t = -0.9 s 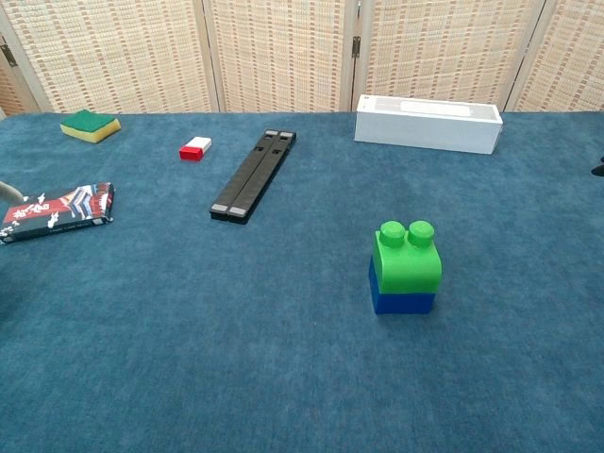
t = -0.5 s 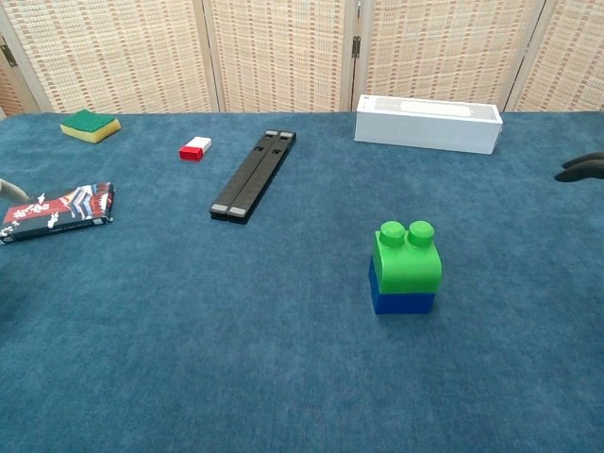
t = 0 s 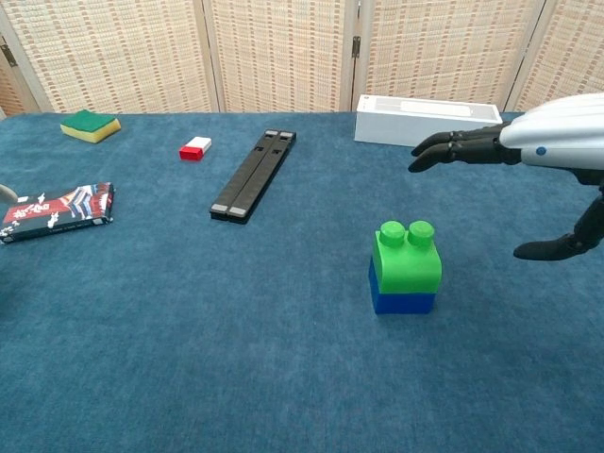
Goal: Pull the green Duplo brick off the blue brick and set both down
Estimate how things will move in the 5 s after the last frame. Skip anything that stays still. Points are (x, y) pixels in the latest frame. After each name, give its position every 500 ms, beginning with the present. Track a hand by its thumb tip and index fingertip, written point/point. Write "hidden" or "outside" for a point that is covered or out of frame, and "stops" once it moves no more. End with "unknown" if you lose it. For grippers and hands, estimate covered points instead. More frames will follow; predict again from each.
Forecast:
green Duplo brick: (407, 260) (407, 260) (407, 260) (405, 260) (403, 261) (386, 247) (369, 232) (328, 205) (267, 171) (244, 162) (249, 165)
blue Duplo brick: (401, 282) (401, 282) (401, 282) (400, 282) (399, 284) (381, 269) (361, 257) (319, 238) (261, 210) (239, 203) (244, 208)
left robot hand: (0, 265)/(17, 200) (0, 274)/(20, 212) (0, 271)/(12, 206) (0, 271)/(9, 207) (0, 271)/(8, 207) (0, 269)/(17, 205) (0, 267)/(23, 203) (4, 253)/(38, 188) (44, 249)/(95, 183) (78, 250)/(138, 177) (103, 239)/(181, 173)
right robot hand: (515, 253)/(410, 169) (509, 277)/(402, 218) (460, 288)/(361, 235) (439, 278)/(343, 238) (433, 278)/(367, 256) (415, 264)/(351, 238) (395, 252)/(334, 222) (352, 229)/(295, 191) (292, 196)/(233, 155) (270, 188)/(207, 146) (274, 192)/(214, 150)

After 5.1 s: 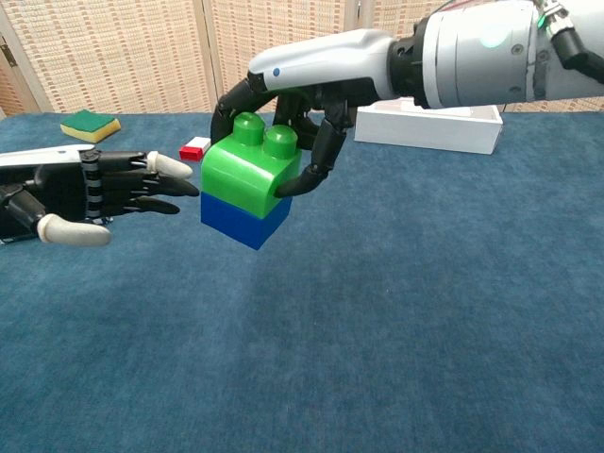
green Duplo brick: (251, 166) (234, 176) (226, 181) (223, 178) (224, 177) (223, 168) (215, 148) (222, 109) (367, 154) (444, 216) (465, 241)
blue Duplo brick: (245, 209) (228, 221) (216, 226) (212, 223) (212, 222) (213, 220) (211, 216) (208, 246) (138, 183) (77, 190) (55, 205)
left robot hand: (109, 237)/(191, 173) (150, 219)/(222, 159) (154, 240)/(225, 177) (160, 241)/(223, 183) (167, 236)/(219, 186) (173, 240)/(217, 192) (176, 245)/(218, 198) (174, 260)/(213, 215) (109, 197)/(138, 153) (49, 205)/(80, 156) (21, 217)/(57, 153)
right robot hand: (276, 193)/(216, 151) (261, 202)/(198, 159) (253, 207)/(191, 160) (250, 205)/(189, 158) (251, 204)/(191, 156) (248, 195)/(188, 147) (240, 176)/(180, 126) (246, 141)/(188, 85) (391, 181)/(333, 135) (466, 240)/(409, 205) (502, 256)/(438, 211)

